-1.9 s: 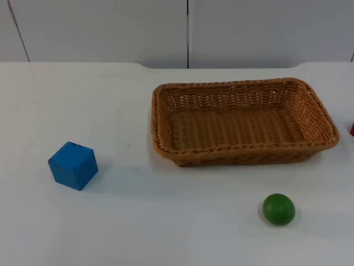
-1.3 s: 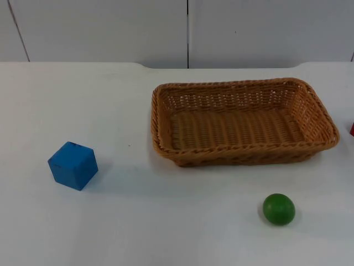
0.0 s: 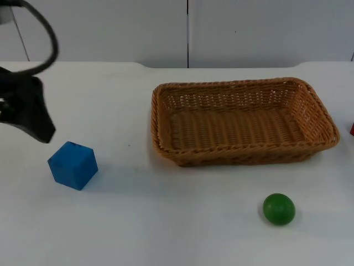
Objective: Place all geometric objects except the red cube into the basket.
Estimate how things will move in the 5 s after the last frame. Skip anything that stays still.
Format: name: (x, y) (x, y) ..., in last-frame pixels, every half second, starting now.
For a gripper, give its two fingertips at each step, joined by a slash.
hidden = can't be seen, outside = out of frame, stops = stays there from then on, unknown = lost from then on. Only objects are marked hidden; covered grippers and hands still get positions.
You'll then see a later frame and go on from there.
blue cube: (73, 166) (73, 166) (75, 167) (78, 169) (82, 99) (126, 78) (177, 112) (198, 126) stops
left gripper: (0, 127)/(48, 142) (36, 143)/(88, 160) (54, 154)/(98, 169) (62, 162)/(91, 175) (67, 92)/(98, 103) (111, 72)/(141, 83) (164, 107)/(190, 118) (182, 100)/(224, 117) (134, 81)/(190, 96) (79, 91)/(124, 103) (40, 115)/(62, 127)

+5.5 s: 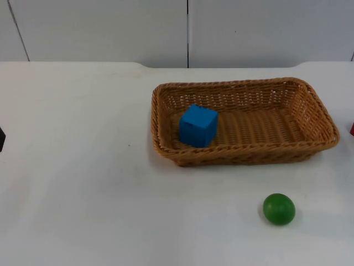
green ball: (279, 209) (279, 209) (279, 209) hidden hidden hidden hidden (277, 94) (258, 114) (239, 121) (233, 118)
left gripper: (0, 139)/(1, 151) (0, 138)/(1, 150) (0, 137)/(1, 149) (0, 136)/(1, 148) (0, 135)/(1, 147) (0, 134)/(1, 146) (0, 134)/(1, 145) (0, 133)/(1, 145) (0, 130)/(1, 142) (0, 130)/(1, 141) outside
right gripper: outside (318, 195)/(353, 175) (268, 217)/(318, 187) (266, 224)/(300, 199) (281, 201)/(307, 180) (308, 158)/(331, 139) (334, 115)/(353, 99) (263, 105)/(287, 91) (247, 116)/(277, 103) (238, 95)/(293, 78) outside

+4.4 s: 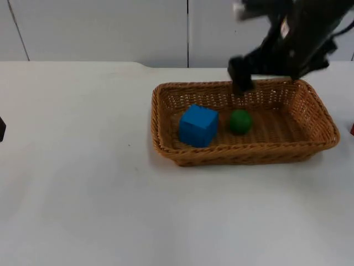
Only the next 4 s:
green ball: (241, 122) (234, 119) (227, 115) (223, 111) (222, 108) stops

